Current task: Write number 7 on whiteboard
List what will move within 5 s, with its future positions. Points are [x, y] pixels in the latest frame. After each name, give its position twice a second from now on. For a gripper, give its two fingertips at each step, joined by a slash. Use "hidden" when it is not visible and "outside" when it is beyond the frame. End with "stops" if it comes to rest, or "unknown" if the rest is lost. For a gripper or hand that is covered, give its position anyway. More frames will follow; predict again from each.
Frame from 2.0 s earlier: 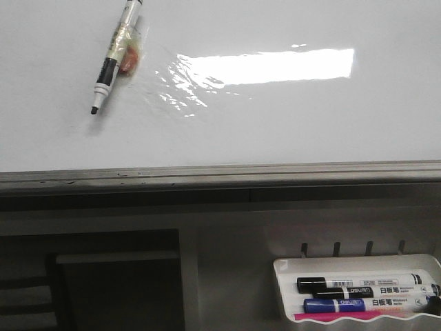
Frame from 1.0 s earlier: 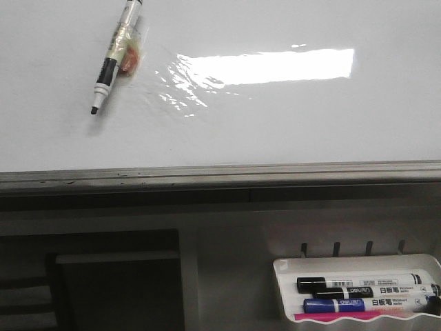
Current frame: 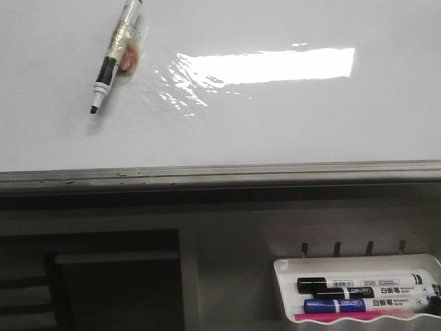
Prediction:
black whiteboard marker with taped red magnet: [116, 54] [116, 54] [116, 54] [116, 54] [116, 54] [116, 53] [116, 48] [134, 49] [186, 57] [231, 50] [243, 42]
left gripper: outside outside outside [47, 25]/[41, 0] [93, 52]/[88, 26] [138, 79]/[133, 51] [130, 74]/[125, 44] [137, 81]/[131, 52] [176, 104]/[163, 78] [221, 101]/[202, 73] [232, 94]/[213, 65]
right gripper: outside outside outside outside outside outside outside outside [377, 20]/[370, 2] [319, 35]/[313, 13] [304, 23]/[294, 5]

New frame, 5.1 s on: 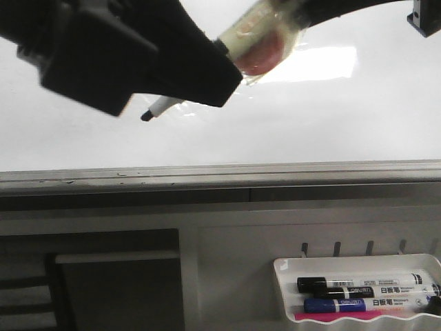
black whiteboard marker with taped red magnet: [243, 41] [251, 30] [258, 16] [265, 1] [284, 10] [299, 16] [312, 28] [293, 65] [289, 49] [284, 33] [273, 22]
left gripper: [233, 92]/[214, 63] outside outside outside outside outside outside outside outside [269, 77]/[248, 61] [264, 73]/[243, 54]
right gripper: [303, 19]/[292, 3] outside outside outside [310, 6]/[311, 3] [311, 7]/[323, 14] [327, 15]/[340, 24] [315, 41]/[332, 60] [324, 24]/[338, 37] [334, 7]/[345, 15] [341, 12]/[338, 3]

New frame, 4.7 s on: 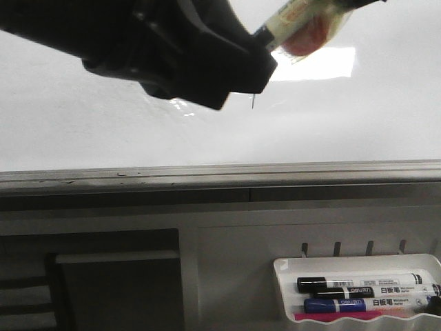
black whiteboard marker with taped red magnet: [283, 26] [266, 19] [112, 7] [107, 48] stops
left gripper: [269, 77]/[248, 61] [260, 70]/[240, 50] [128, 30]/[114, 17] [123, 78]/[141, 25] [138, 69]/[146, 18] outside outside outside outside outside outside
right gripper: [338, 0]/[348, 6] [342, 21]/[332, 1] outside outside outside outside outside outside outside outside outside

